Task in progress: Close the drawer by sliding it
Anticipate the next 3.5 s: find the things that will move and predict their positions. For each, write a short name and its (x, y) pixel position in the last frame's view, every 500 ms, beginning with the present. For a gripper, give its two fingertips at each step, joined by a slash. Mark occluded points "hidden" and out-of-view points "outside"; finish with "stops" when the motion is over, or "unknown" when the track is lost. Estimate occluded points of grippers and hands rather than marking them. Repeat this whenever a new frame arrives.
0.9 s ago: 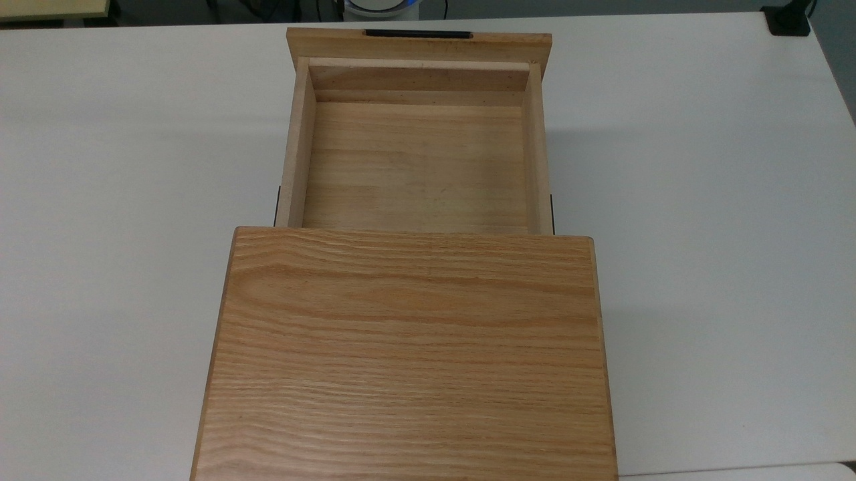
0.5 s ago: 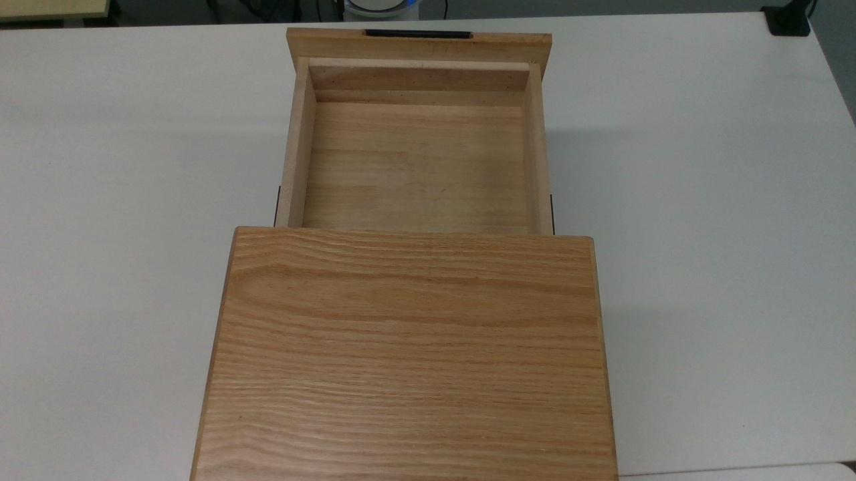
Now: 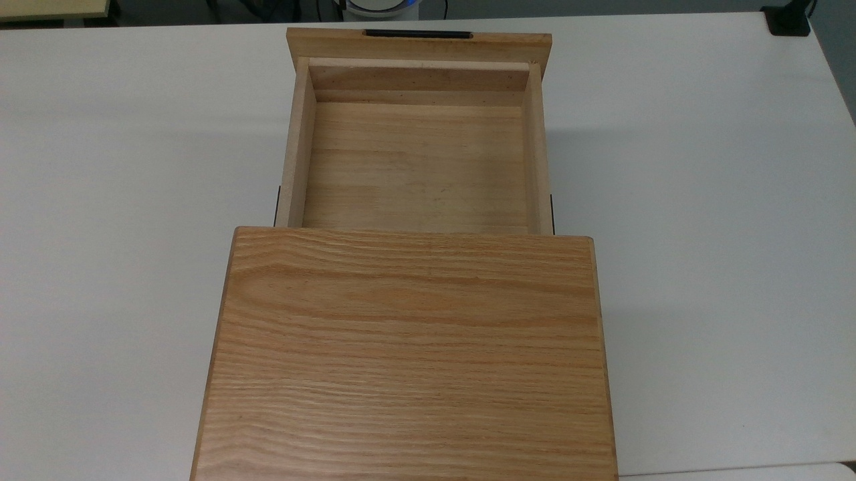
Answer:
wooden drawer with black handle: (416, 151) (416, 151) (416, 151) (416, 151) (415, 187) (413, 254) (410, 330) (407, 374)
black two-finger gripper: outside outside (407, 20)/(413, 20) (430, 24)/(436, 24) (442, 67)/(449, 67) (444, 132)/(451, 132) (433, 196)/(442, 197) (425, 229)/(435, 230)

